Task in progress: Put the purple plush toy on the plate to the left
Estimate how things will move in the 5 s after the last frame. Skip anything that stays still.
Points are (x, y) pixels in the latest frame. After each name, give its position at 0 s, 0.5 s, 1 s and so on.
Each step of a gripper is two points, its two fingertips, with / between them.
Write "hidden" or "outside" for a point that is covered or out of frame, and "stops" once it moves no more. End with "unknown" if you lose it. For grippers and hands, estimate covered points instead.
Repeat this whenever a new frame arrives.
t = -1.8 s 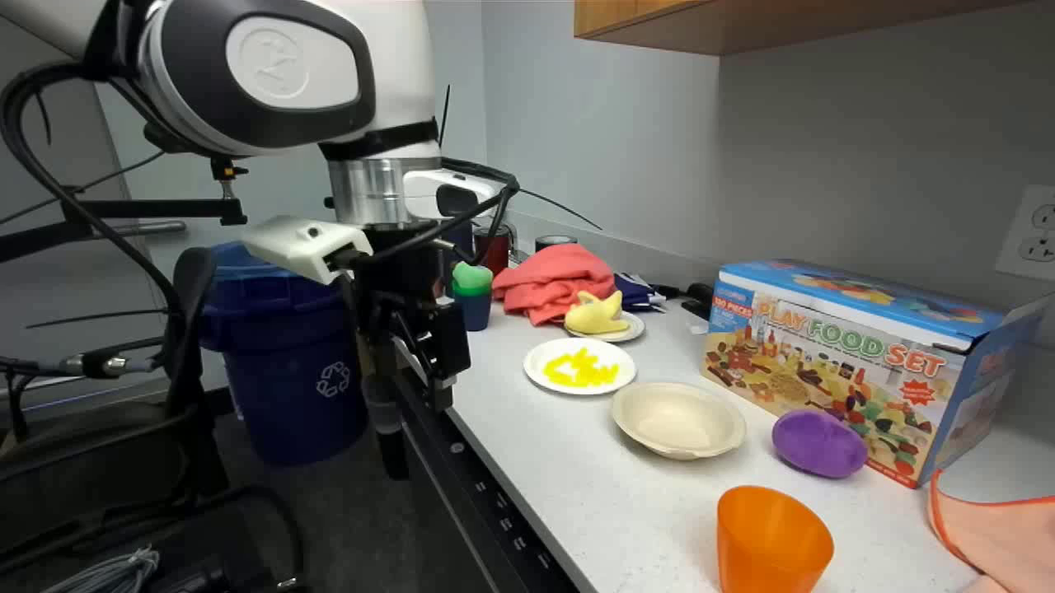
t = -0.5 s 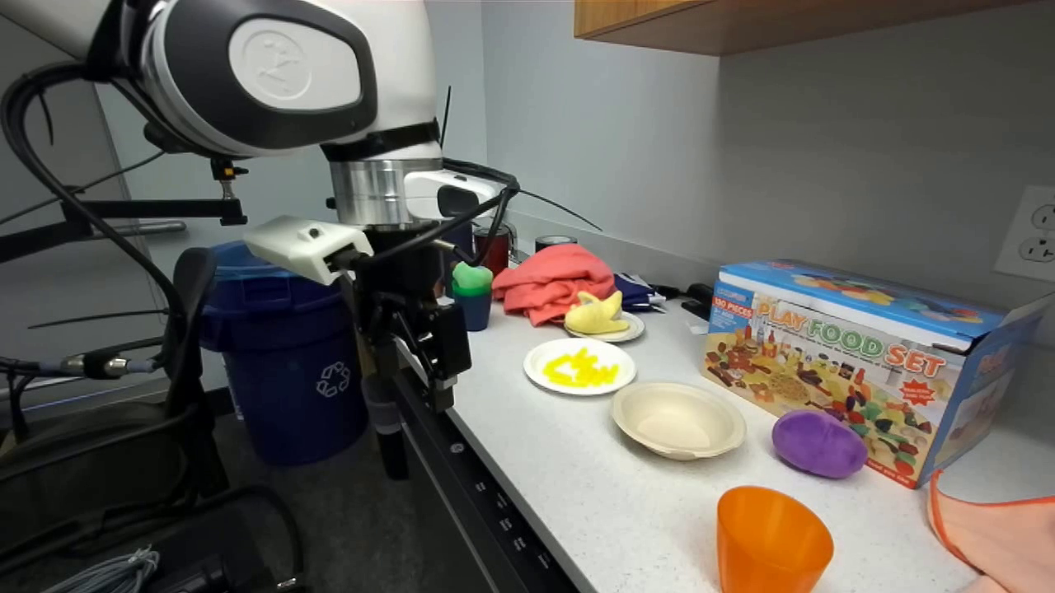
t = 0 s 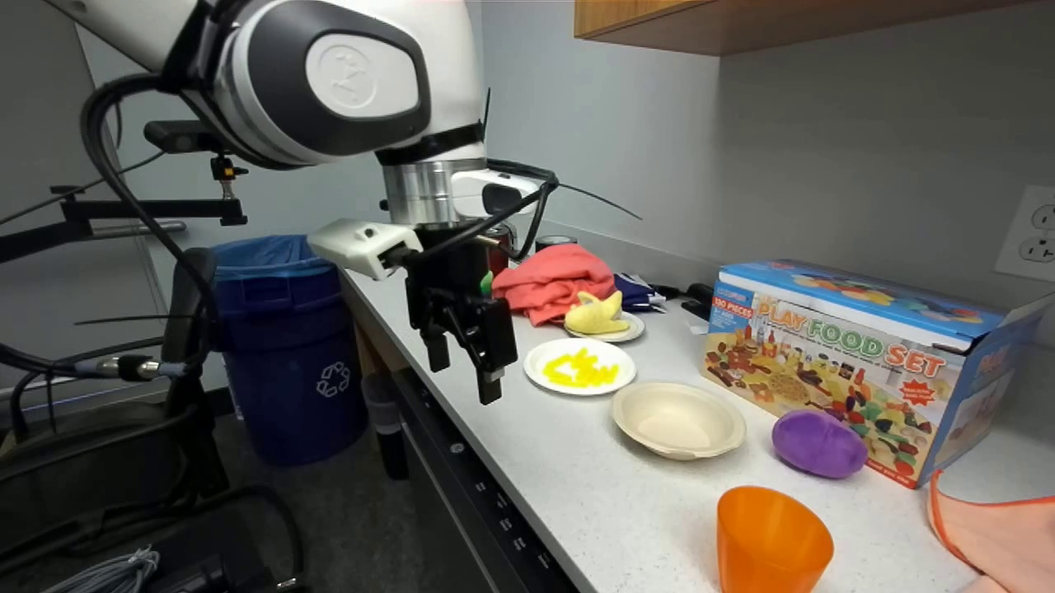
purple plush toy: (819, 443) (819, 443) (819, 443) (819, 443) (819, 443) (819, 443) (819, 443) (819, 443) (805, 436) (793, 426) (775, 387)
gripper: (490, 398)/(443, 370) (612, 379)/(562, 354) (746, 373)/(689, 342) (803, 399)/(748, 359) (802, 399)/(748, 360) (814, 410)/(760, 367) (828, 425)/(786, 376) (846, 442)/(806, 393) (828, 457)/(797, 418) (806, 441)/(791, 425) (788, 403)/(776, 394)

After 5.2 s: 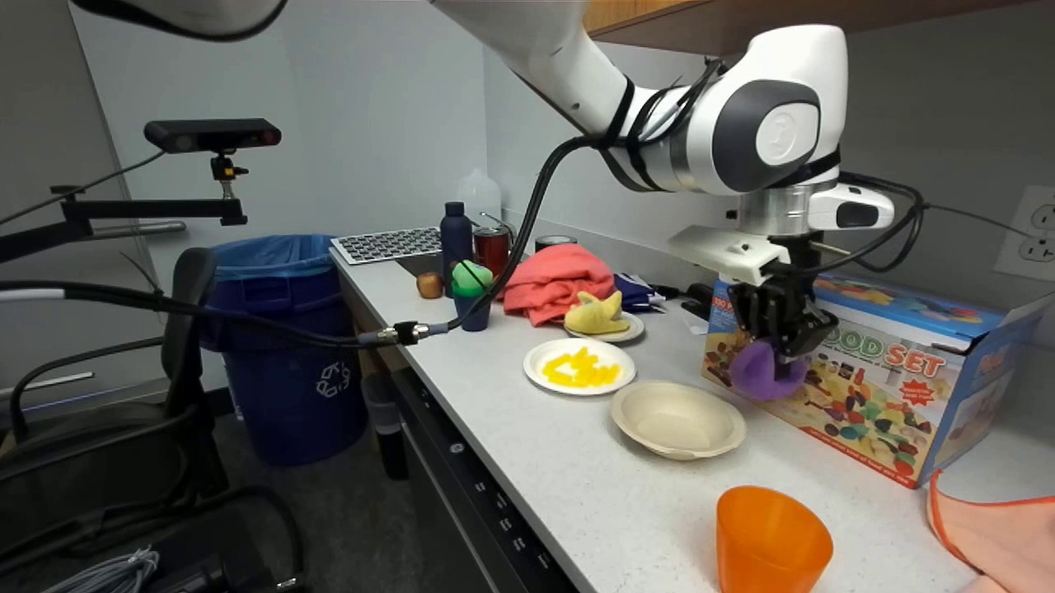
purple plush toy: (767, 369) (702, 346) (647, 344) (612, 336) (595, 334) (594, 334) (602, 342) stops
gripper: (781, 379)/(768, 371) (716, 351)/(702, 345) (656, 354)/(643, 349) (620, 340)/(609, 335) (605, 339)/(593, 335) (612, 341)/(586, 334) (629, 336)/(578, 324) (645, 331)/(591, 325) (655, 323)/(602, 319) stops

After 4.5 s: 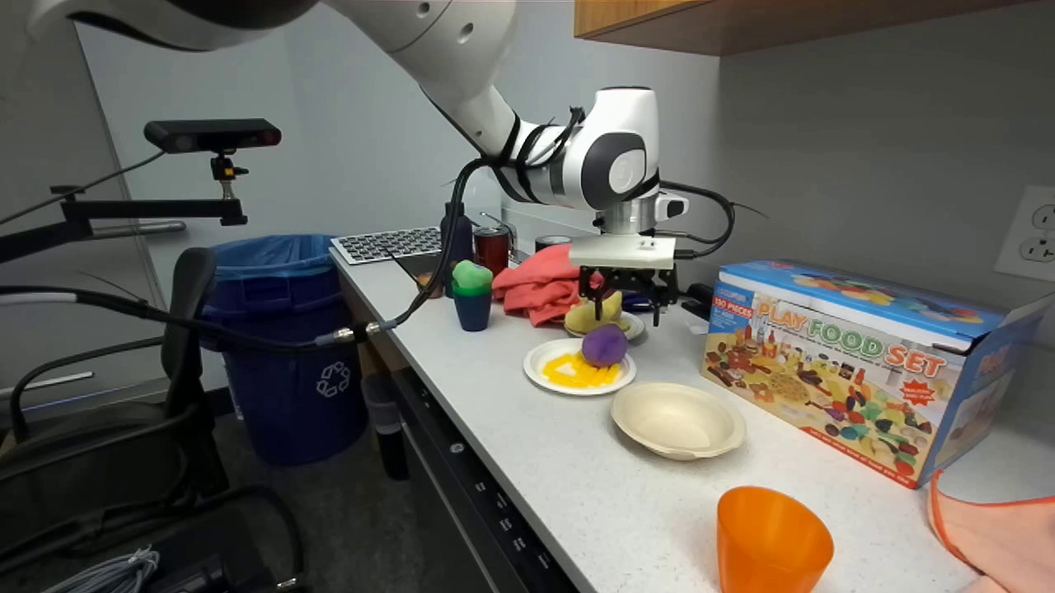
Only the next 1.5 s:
gripper: (655, 323)/(603, 319) (653, 327)/(600, 322) (632, 323)/(576, 321) (603, 313)/(539, 313)

